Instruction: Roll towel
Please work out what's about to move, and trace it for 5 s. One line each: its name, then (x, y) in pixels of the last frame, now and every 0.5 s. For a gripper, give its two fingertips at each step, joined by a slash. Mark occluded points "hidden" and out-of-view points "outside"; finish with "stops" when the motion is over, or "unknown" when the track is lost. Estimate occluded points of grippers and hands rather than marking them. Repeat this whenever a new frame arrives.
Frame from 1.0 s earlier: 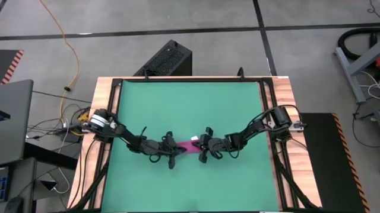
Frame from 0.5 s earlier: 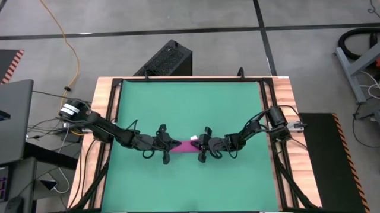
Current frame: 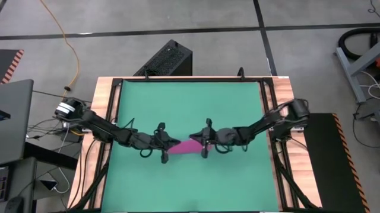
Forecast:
robot's left gripper: (181, 142)/(181, 142) (168, 134)/(168, 134) (147, 113)/(147, 113) (142, 114)/(142, 114) (145, 117)/(145, 117) stops
robot's right gripper: (189, 137)/(189, 135) (211, 129)/(211, 127) (238, 117)/(239, 115) (246, 116)/(246, 115) (242, 121)/(242, 120) (239, 123)/(239, 121) (239, 117)/(240, 116) stops

